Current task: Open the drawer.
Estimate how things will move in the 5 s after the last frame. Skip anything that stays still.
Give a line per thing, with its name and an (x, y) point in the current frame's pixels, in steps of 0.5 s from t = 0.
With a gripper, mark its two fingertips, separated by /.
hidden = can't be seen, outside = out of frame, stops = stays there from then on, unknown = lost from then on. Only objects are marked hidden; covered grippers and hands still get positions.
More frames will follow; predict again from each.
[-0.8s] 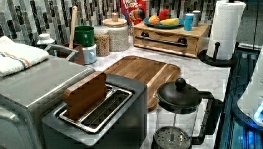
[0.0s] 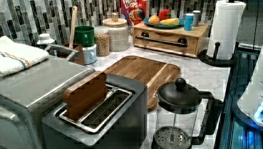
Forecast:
black robot gripper: outside outside outside (139, 18)/(153, 15) (143, 24)/(156, 19) (148, 35)/(159, 30) (152, 46)/(162, 41) (151, 48)/(162, 42) (149, 49)/(160, 43) (147, 50)/(159, 44) (143, 51)/(156, 45)

